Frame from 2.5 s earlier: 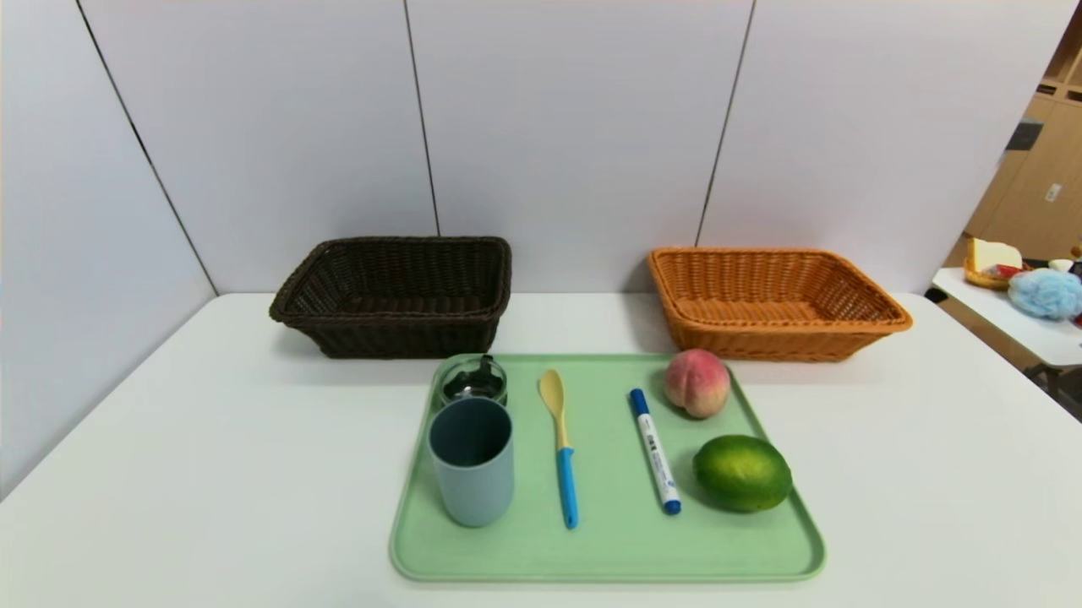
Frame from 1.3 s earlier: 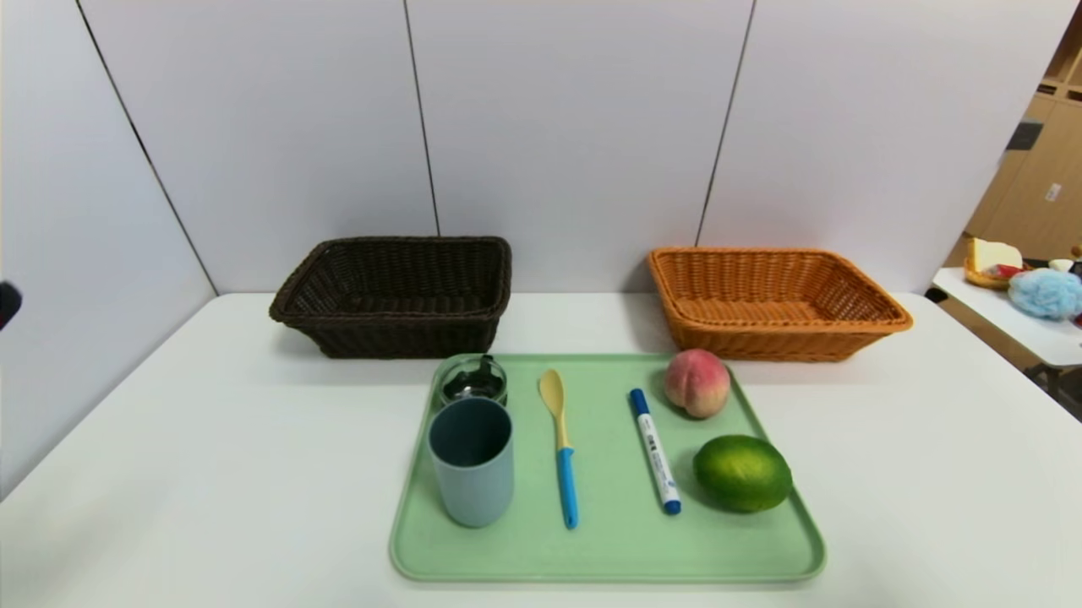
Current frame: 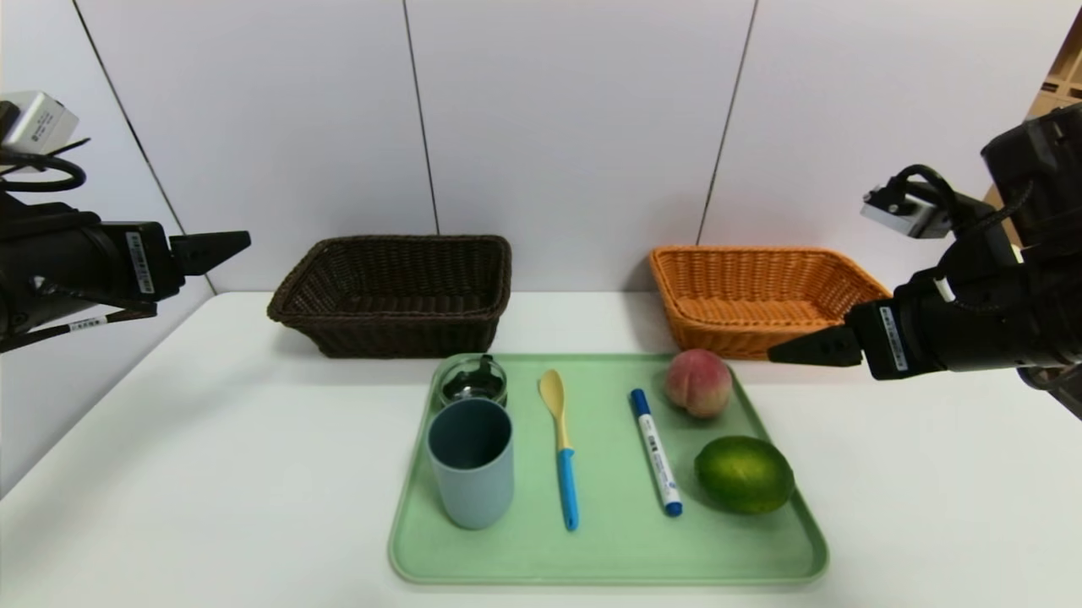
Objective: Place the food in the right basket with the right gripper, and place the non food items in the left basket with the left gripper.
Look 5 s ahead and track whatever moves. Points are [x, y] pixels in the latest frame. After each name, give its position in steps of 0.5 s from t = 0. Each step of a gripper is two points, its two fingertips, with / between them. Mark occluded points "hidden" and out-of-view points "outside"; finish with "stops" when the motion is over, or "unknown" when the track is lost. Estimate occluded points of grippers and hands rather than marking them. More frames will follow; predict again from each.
green lime: [742, 473] [742, 473] [742, 473] [742, 473] [742, 473] [743, 470] [739, 454] [705, 341] [719, 172] [792, 212] [803, 246]
robot's left gripper: [149, 244]/[241, 243] [153, 255]/[244, 254] [157, 263]/[247, 265] [161, 276]/[251, 280] [164, 285]/[253, 289] [164, 286]/[253, 290] [164, 286]/[253, 291] [165, 287]/[254, 291] [169, 289]/[258, 293] stops
robot's right gripper: [780, 365]/[851, 347] [765, 423]/[805, 366] [801, 450]/[783, 358] [778, 488]/[752, 392] [780, 529]/[751, 431] [748, 507]/[730, 433] [746, 496]/[733, 445] [691, 344]/[692, 294] [710, 172]/[747, 158] [773, 215]/[813, 213] [801, 254]/[840, 253]

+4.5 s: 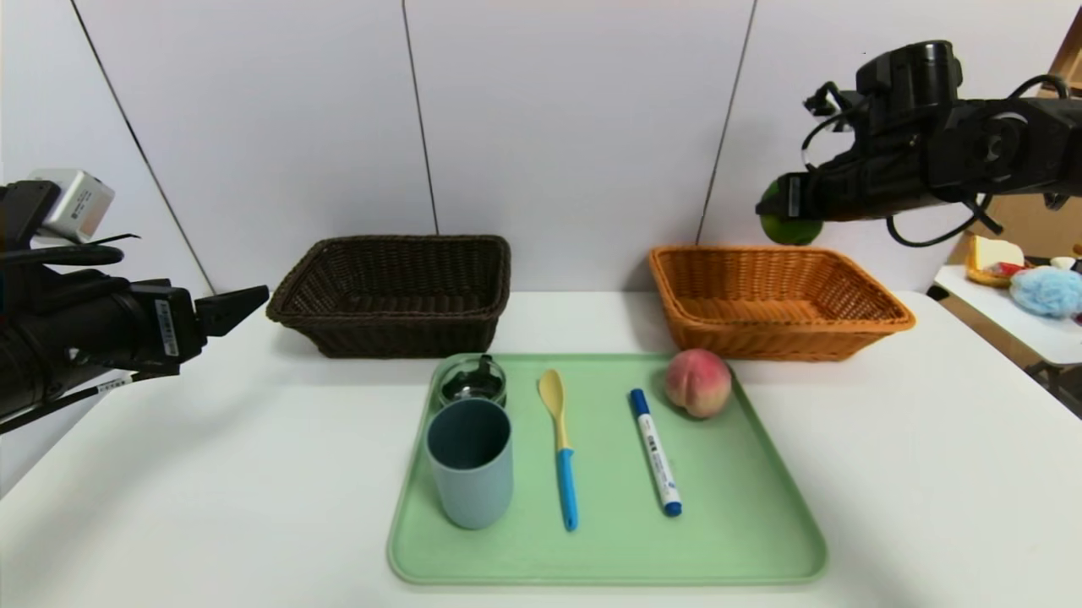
green lime: [791, 209] [802, 244] [813, 274] [802, 292] [796, 292] [796, 292] hidden hidden hidden hidden hidden
robot's left gripper: [169, 292]/[258, 296] [171, 296]/[260, 300] [174, 299]/[262, 302] [174, 299]/[262, 302] [174, 299]/[262, 303] [175, 301]/[262, 305] [176, 309]/[264, 313] [177, 314]/[264, 319] stops
robot's right gripper: [770, 213]/[809, 211] [800, 251]/[840, 250] [791, 274]/[828, 273] [777, 278]/[829, 277] [763, 255]/[826, 253] [707, 237]/[786, 240] [703, 311]/[790, 317] [676, 349]/[757, 352] [666, 381]/[743, 383] [669, 382]/[724, 384] [662, 374]/[711, 374]

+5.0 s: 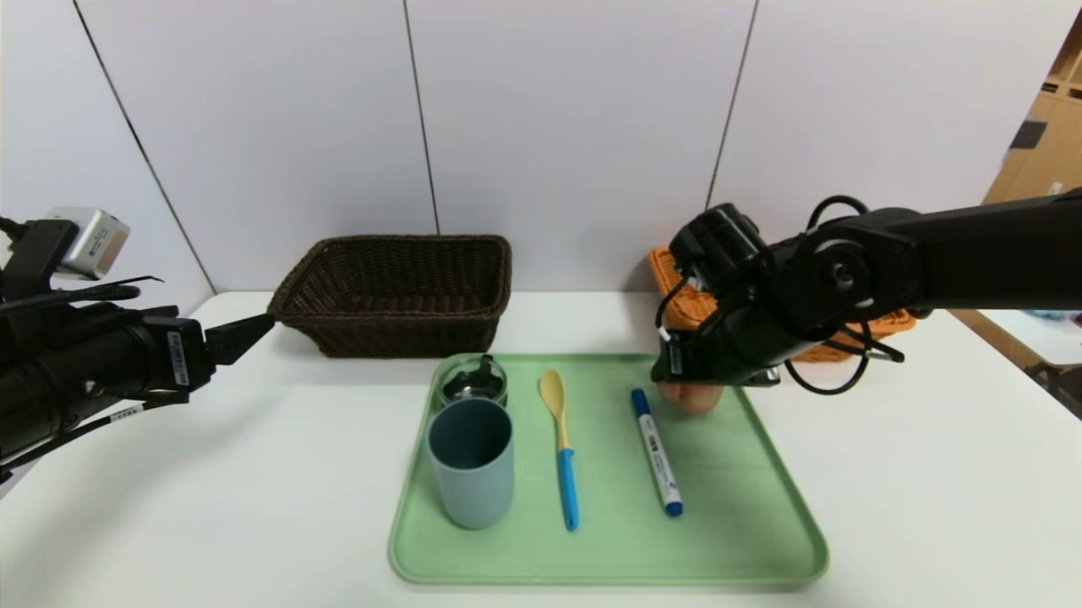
pink peach: [692, 378] [696, 190] [735, 220] [731, 273] [716, 285] stops
robot's left gripper: [179, 318]/[266, 323] [181, 319]/[267, 324] [182, 323]/[268, 328] [185, 327]/[271, 332] [186, 332]/[272, 337] stops
robot's right gripper: [662, 374]/[711, 374] [675, 182]/[723, 175] [720, 228]/[766, 219] [709, 275]/[751, 271] [698, 291]/[738, 288] [697, 292]/[736, 291] [695, 294]/[737, 293] [690, 293]/[745, 292] [677, 220]/[748, 219] [665, 279]/[760, 279] [640, 385]/[734, 380]

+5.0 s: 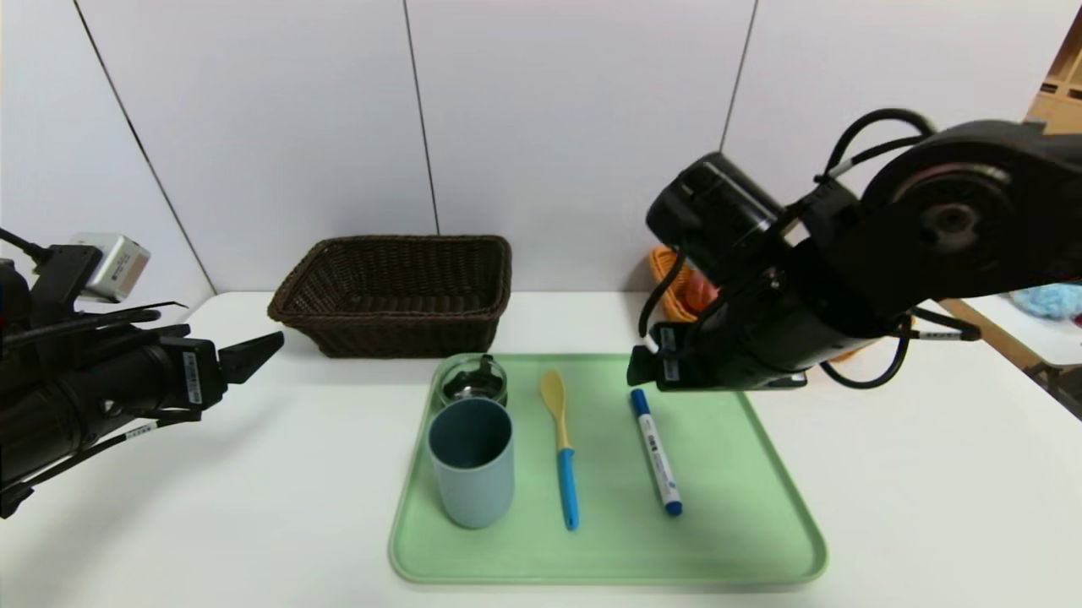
blue and white marker: [656, 451] [656, 451] [656, 451] [656, 451] [656, 451] [658, 451] [590, 303] [518, 145] [460, 172] [453, 215] [449, 239]
robot's right gripper: [640, 385]/[734, 380] [621, 439]/[705, 431] [618, 455]/[700, 447] [619, 457]/[701, 448] [640, 456]/[683, 451] [654, 455]/[660, 454] [598, 323]/[604, 322] [514, 132]/[521, 131] [465, 179]/[470, 177] [451, 220]/[456, 217] [449, 238]/[454, 235]

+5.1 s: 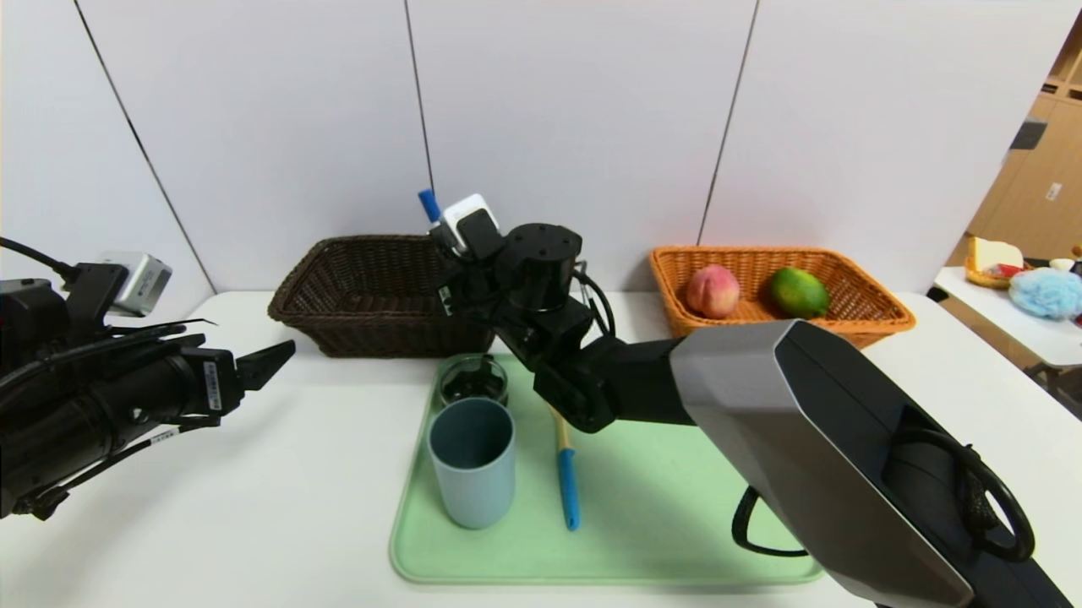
blue and white marker: [448, 245] [451, 307] stops
robot's left gripper: [206, 345]/[288, 350] [206, 345]/[288, 350] [204, 326]/[286, 330] [209, 303]/[291, 308] [266, 305]/[340, 313] [294, 388]/[363, 414] [365, 428]/[430, 475] [418, 447]/[480, 508] [444, 433]/[507, 490] [462, 434]/[524, 494] [471, 443]/[512, 484]
robot's right gripper: [445, 244]/[460, 235] [430, 246]/[477, 220] [591, 170]/[654, 141] [858, 211]/[962, 180] [971, 335]/outside [970, 359]/outside [965, 360]/outside [964, 355]/outside [959, 356]/outside [951, 359]/[1075, 341] [947, 363]/[1070, 344]

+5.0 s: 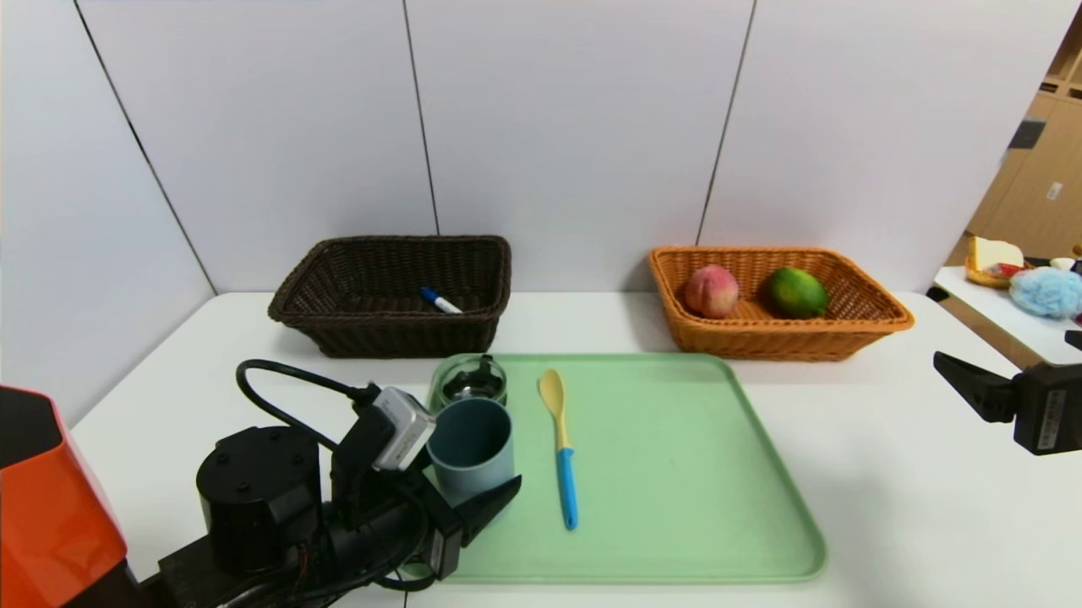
blue-grey cup: [472, 461] [466, 424] [410, 277] [328, 207] [333, 244] [343, 267] [352, 285] stops
robot's left gripper: [471, 443]/[512, 484] [473, 417]/[515, 458] [395, 242]/[446, 261] [317, 200]/[361, 205] [327, 245]/[366, 248] [333, 265]/[371, 268] [330, 264]/[378, 268] [319, 236]/[376, 240] [307, 201]/[375, 203] [347, 282]/[419, 300] [384, 336]/[452, 358]
robot's right gripper: [947, 363]/[1070, 344] [946, 365]/[1068, 346] [939, 369]/[1060, 350] [937, 378]/[1056, 358] [936, 387]/[1055, 369] [936, 390]/[1054, 372] [932, 392]/[1048, 373] [930, 393]/[1046, 374] [929, 398]/[1045, 379] stops

